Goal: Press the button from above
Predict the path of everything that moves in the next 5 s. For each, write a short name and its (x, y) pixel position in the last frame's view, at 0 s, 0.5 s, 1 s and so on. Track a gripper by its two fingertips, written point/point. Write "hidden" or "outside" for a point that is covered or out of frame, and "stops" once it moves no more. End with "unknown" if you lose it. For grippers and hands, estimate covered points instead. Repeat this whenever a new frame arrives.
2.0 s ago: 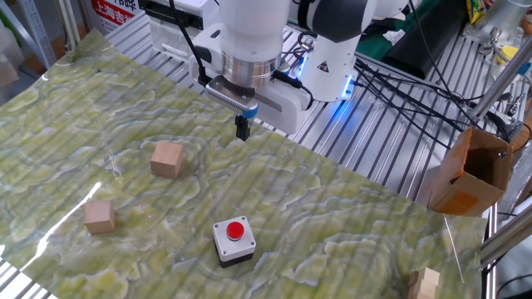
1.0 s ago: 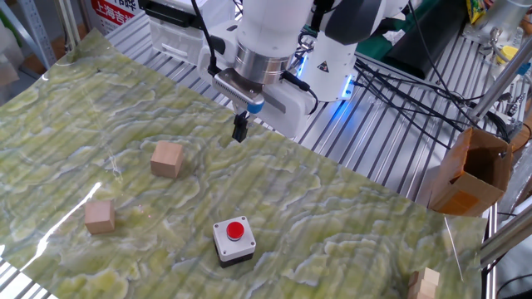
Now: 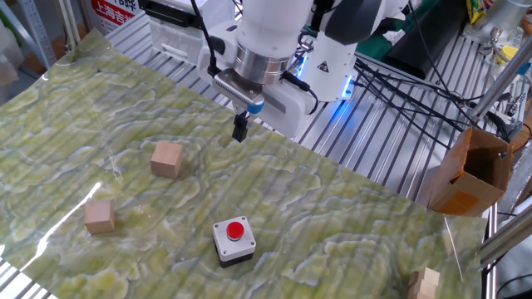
gripper: (238, 138)/(238, 138) (240, 136)/(240, 136) (243, 135)/(243, 135) (242, 149)/(242, 149) (241, 154)/(241, 154) (241, 162)/(241, 162) stops

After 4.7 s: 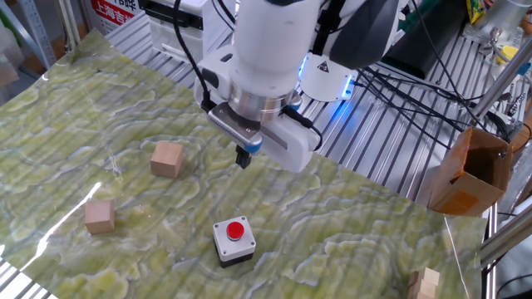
gripper: (241, 164)/(241, 164) (245, 161)/(245, 161) (245, 166)/(245, 166) (246, 186)/(246, 186) (243, 203)/(243, 203) (241, 207)/(241, 207) (237, 220)/(237, 220) (233, 230)/(233, 230) (232, 232)/(232, 232) stops

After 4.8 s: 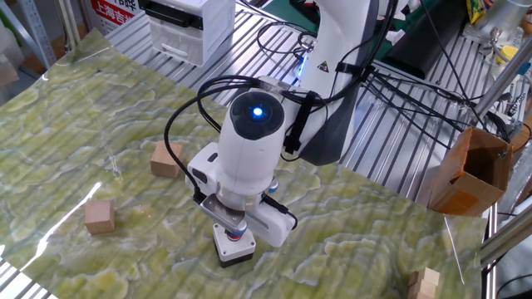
gripper: (231, 233)/(231, 233) (231, 230)/(231, 230) (234, 213)/(234, 213) (235, 216)/(235, 216) (237, 221)/(237, 221) (236, 231)/(236, 231) (234, 233)/(234, 233) (237, 224)/(237, 224) (237, 223)/(237, 223) (235, 230)/(235, 230) (235, 228)/(235, 228)

